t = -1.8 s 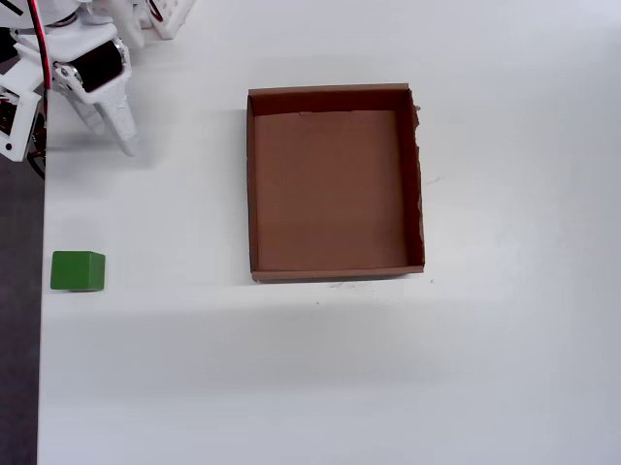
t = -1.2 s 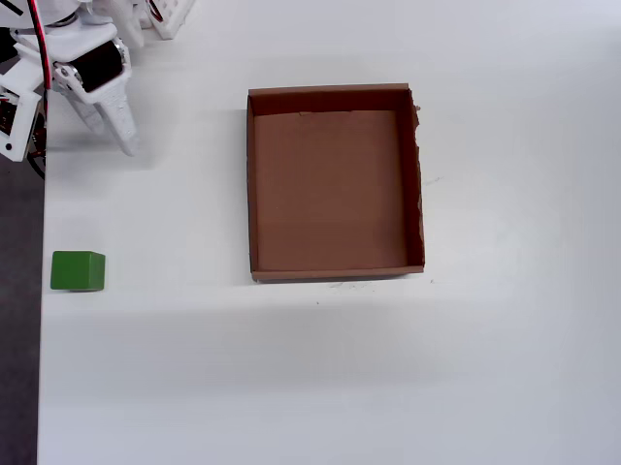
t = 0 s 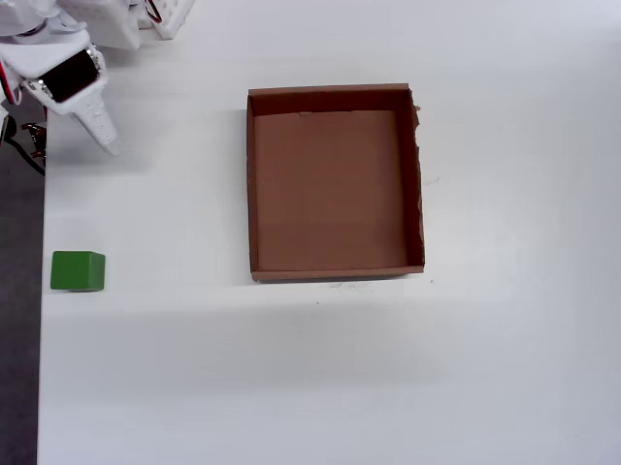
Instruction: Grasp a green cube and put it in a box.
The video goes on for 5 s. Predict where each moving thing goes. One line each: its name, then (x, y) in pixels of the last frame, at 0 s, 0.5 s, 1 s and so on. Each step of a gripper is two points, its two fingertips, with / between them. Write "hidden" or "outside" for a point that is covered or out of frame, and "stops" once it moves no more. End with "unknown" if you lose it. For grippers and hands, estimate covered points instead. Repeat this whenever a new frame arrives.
green cube: (78, 270) (78, 270) (78, 270) (77, 271) (77, 271) (77, 271) (122, 245) (246, 176) (324, 158) (325, 170) (323, 172)
gripper: (77, 98)/(86, 110) (41, 170)/(58, 179) (40, 242)/(57, 249) (41, 258)/(59, 262) (47, 256)/(64, 260) (51, 261)/(59, 263) (65, 250)/(65, 250) (198, 161)/(198, 161) (285, 147)/(286, 147) (292, 156)/(293, 155) (277, 169)/(287, 169)

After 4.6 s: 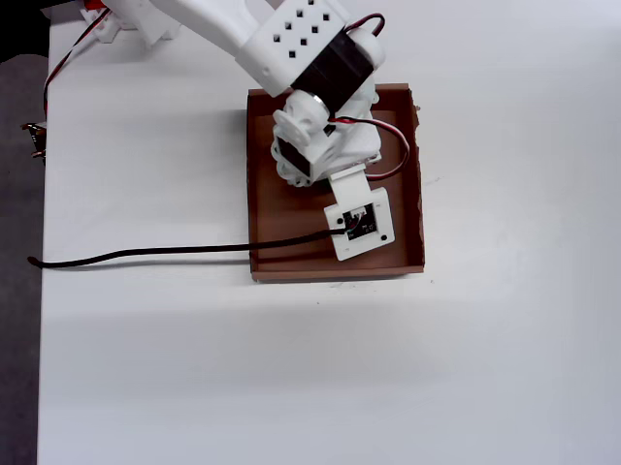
gripper: (292, 156)/(293, 155) (268, 173)/(278, 172) (119, 118)/(128, 123) (103, 75)/(110, 81) (103, 91)/(109, 97) stops

